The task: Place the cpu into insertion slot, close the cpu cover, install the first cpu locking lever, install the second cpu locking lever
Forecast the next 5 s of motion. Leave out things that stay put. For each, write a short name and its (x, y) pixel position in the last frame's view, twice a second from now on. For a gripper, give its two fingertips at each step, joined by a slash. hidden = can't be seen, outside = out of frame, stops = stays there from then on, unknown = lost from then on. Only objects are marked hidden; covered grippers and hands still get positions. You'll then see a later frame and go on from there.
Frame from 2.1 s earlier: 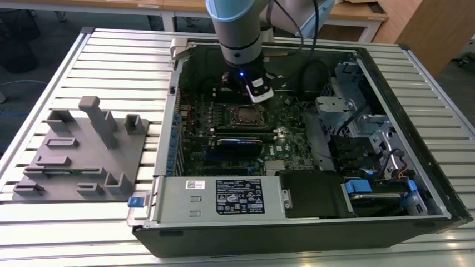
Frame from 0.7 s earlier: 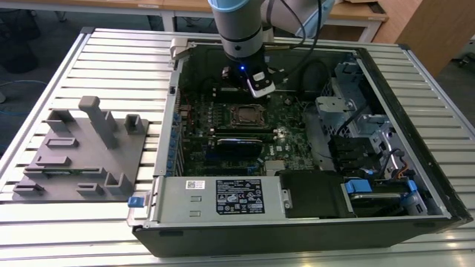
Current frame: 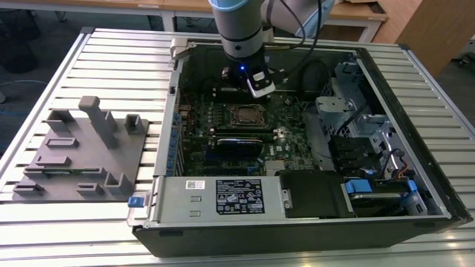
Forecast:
gripper: (254, 96)/(253, 96) (253, 98)/(253, 98) (253, 101)/(253, 101) (252, 105)/(252, 105) (251, 108)/(251, 108) stops

